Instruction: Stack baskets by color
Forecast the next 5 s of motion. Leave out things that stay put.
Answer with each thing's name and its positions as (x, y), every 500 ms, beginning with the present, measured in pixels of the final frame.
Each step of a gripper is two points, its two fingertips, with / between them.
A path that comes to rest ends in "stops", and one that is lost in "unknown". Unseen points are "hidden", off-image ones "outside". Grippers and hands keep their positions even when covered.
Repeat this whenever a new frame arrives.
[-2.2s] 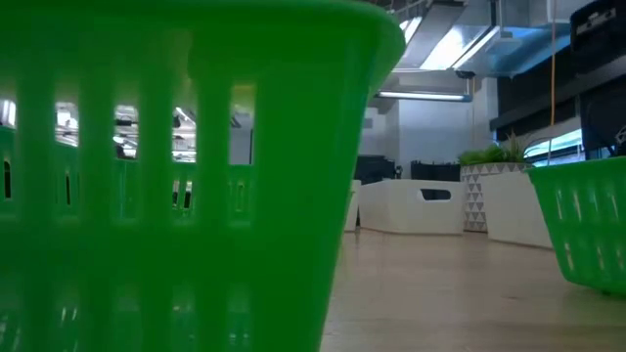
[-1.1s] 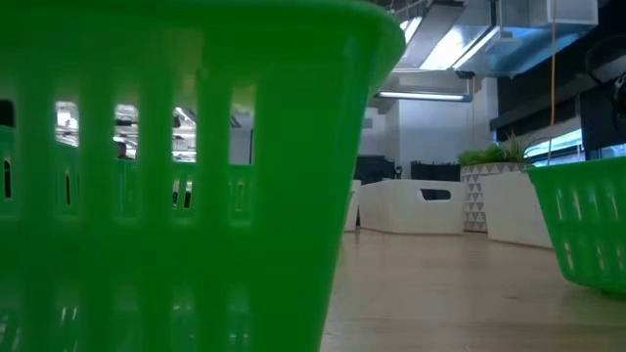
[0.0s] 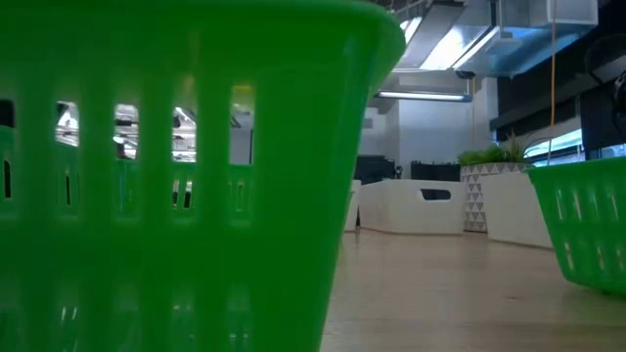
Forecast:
left gripper: outside outside outside outside (220, 191)/(245, 191) (223, 192)/(245, 192) (225, 194)/(245, 194) (224, 192)/(244, 192) (223, 189)/(243, 189) (222, 180)/(242, 180) (217, 152)/(239, 152)

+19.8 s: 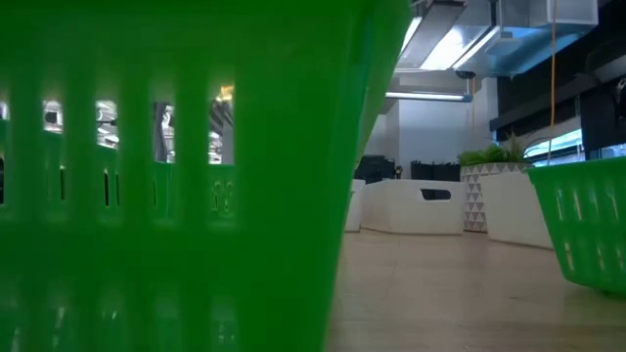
right gripper: outside outside outside outside outside outside outside (549, 133)/(615, 126) (547, 195)/(599, 188) (530, 221)/(567, 217) outside

